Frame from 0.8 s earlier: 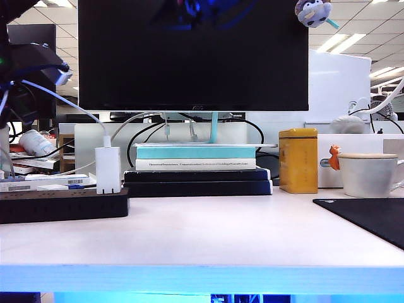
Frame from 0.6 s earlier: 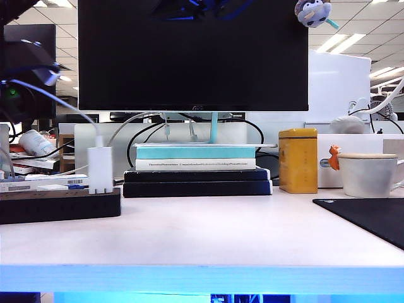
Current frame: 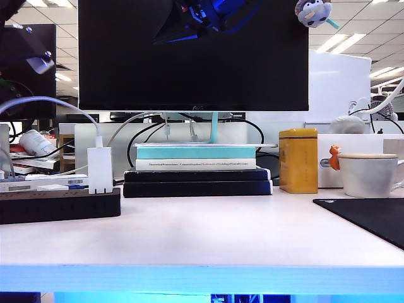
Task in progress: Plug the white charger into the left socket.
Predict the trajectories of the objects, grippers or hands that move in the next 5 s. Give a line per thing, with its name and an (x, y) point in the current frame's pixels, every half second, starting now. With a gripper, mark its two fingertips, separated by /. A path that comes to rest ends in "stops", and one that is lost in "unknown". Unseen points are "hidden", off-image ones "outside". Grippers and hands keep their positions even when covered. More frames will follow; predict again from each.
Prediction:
robot's right gripper: (154, 40)/(155, 41) (179, 6)/(179, 7) outside (333, 18)/(333, 18) (357, 141)/(358, 141) (389, 186)/(390, 186) (398, 203)/(398, 203) (396, 184)/(397, 184) outside outside outside

